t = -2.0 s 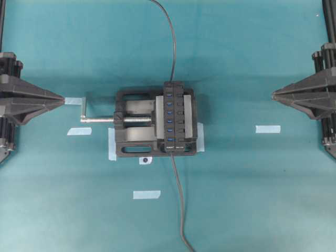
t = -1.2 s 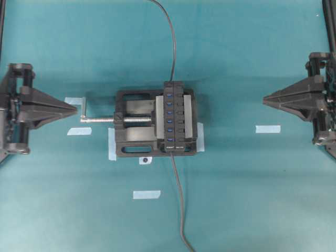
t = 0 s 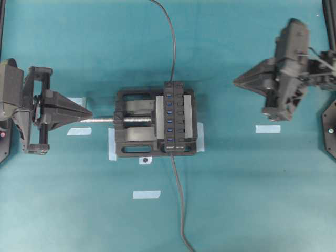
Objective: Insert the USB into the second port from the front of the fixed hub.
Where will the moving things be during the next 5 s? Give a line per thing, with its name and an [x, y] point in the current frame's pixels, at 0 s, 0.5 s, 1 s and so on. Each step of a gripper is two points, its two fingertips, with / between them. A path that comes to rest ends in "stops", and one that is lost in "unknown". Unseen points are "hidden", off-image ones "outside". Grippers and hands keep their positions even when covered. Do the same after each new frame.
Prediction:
right gripper: [234, 80]/[234, 83] [206, 80]/[206, 82] [186, 79]/[186, 81] [180, 80]/[180, 82] [177, 78]/[176, 82] [178, 73]/[173, 86] [174, 69]/[167, 94] [168, 70]/[163, 94] [164, 82]/[163, 87] stops

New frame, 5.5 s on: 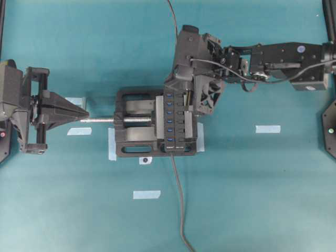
black USB plug with cable: [168, 82] [166, 89] [165, 99] [166, 110] [167, 122] [168, 126] hidden hidden hidden hidden hidden
right gripper: [164, 81]/[163, 85] [162, 88]/[162, 91] [161, 98]/[161, 102] [162, 109]/[162, 113] [163, 121]/[163, 125] [165, 124]/[165, 129] stops

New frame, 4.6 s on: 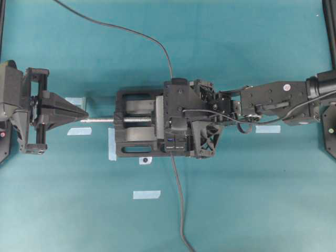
right gripper: [165, 126]/[165, 130] [165, 126]/[165, 130] [165, 126]/[165, 130] [165, 126]/[165, 130] [165, 125]/[166, 132] [166, 120]/[167, 135] [166, 115]/[168, 139] [174, 112]/[175, 138] [185, 109]/[186, 136] [199, 108]/[199, 133] [205, 109]/[205, 134]

